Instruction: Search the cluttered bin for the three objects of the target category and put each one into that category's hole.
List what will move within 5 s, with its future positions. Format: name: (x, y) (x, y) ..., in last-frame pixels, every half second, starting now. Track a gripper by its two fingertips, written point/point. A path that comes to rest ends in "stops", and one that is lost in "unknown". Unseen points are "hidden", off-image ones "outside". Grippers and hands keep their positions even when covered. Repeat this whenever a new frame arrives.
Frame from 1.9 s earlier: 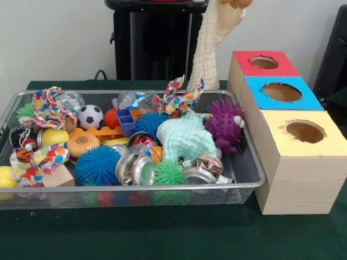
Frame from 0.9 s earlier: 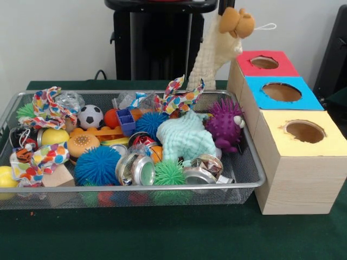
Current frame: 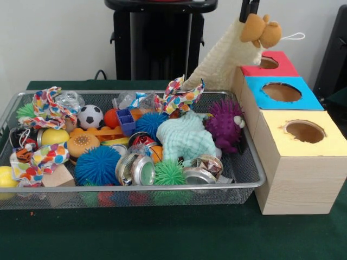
brown plush animal: (261, 31) (275, 22) (253, 30) (234, 32) (224, 29) (207, 21) (228, 22) (242, 27) (238, 56) (242, 63) (251, 59)
cream towel: (226, 58) (238, 60) (234, 68) (229, 69) (224, 68) (197, 58) (207, 57) (214, 60) (214, 72) (215, 71) (220, 69)
gripper: (243, 24)/(243, 24) (260, 12)/(260, 12) (244, 20)/(244, 20) (225, 24)/(225, 24) (219, 22)/(219, 22) (190, 12)/(190, 12) (218, 12)/(218, 12) (231, 18)/(231, 18) (227, 47)/(227, 47) (233, 61)/(233, 61) (246, 52)/(246, 52)

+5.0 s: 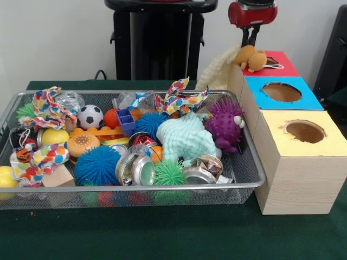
brown plush animal: (251, 59) (263, 47) (267, 60) hidden hidden hidden hidden hidden hidden hidden hidden
cream towel: (220, 69) (222, 64) (214, 71) (207, 81) stops
gripper: (246, 52)/(246, 52) (252, 36)/(252, 36) (258, 34)/(245, 36) (260, 33)/(246, 36) (256, 34)/(242, 36) (221, 38)/(205, 40) (197, 46)/(181, 47) (194, 68)/(179, 70) (198, 73)/(184, 76) (201, 74)/(187, 77) (207, 78)/(194, 81)

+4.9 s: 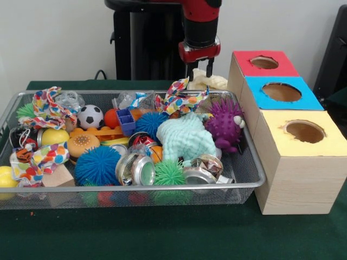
cream towel: (207, 81) (207, 82) (207, 82) (202, 76) (189, 62) (181, 66) (189, 73) (192, 73) (183, 92) (174, 111) (174, 112)
crumpled polka-dot paper: (181, 98) (181, 98) (181, 98) (181, 98) (181, 99) (181, 99) (183, 105) (182, 106) (173, 115) (164, 123) (164, 123)
gripper: (206, 77)/(193, 81) (203, 80)/(203, 80) (202, 79)/(202, 79) (199, 61)/(199, 61) (191, 37)/(191, 37) (184, 45)/(184, 45) (187, 53)/(187, 53) (192, 50)/(192, 50) (195, 44)/(184, 46) (195, 46)/(174, 49) (155, 64)/(133, 67)

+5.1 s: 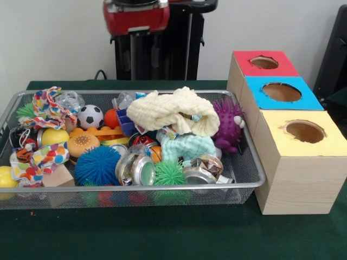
crumpled polka-dot paper: (38, 165) (38, 165) (38, 165) (38, 165) (38, 165) (38, 165) (38, 166) (33, 167) (30, 167) stops
gripper: (149, 67)/(127, 70) (116, 90)/(95, 93) (110, 111)/(90, 116) (98, 141)/(76, 147) (72, 155)/(49, 163) (52, 153)/(28, 161) (43, 151)/(20, 160) (41, 158)/(20, 166) (40, 161)/(19, 169) (35, 163)/(23, 168) (27, 168)/(27, 168)

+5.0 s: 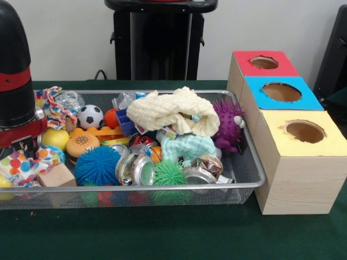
crumpled polka-dot paper: (27, 168) (28, 162) (50, 117) (96, 86) (126, 96) (127, 94) (112, 102) (110, 103) stops
crumpled polka-dot paper: (49, 110) (49, 110) (49, 110) (49, 110) (49, 110) (49, 110) (49, 110) (49, 110) (57, 115) (57, 126) (51, 136)
gripper: (27, 168)/(27, 168) (26, 161)/(26, 161) (45, 110)/(45, 110) (94, 74)/(94, 74) (138, 70)/(124, 79) (139, 72)/(124, 81) (92, 76)/(76, 83) (52, 90)/(34, 95) (59, 107)/(42, 114) (62, 125)/(44, 132) (52, 134)/(33, 142)

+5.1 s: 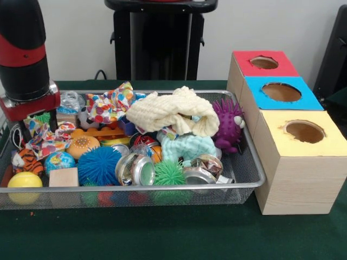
crumpled polka-dot paper: (49, 138) (49, 134) (44, 129) (42, 133) stops
gripper: (50, 136)/(31, 143) (48, 125)/(29, 133) (40, 109)/(21, 116) (35, 108)/(22, 113) (31, 110)/(31, 110) (44, 100)/(38, 102) (49, 97)/(30, 105) (50, 106)/(29, 114) (44, 118)/(21, 126) (30, 143)/(6, 152) (32, 166)/(10, 176)

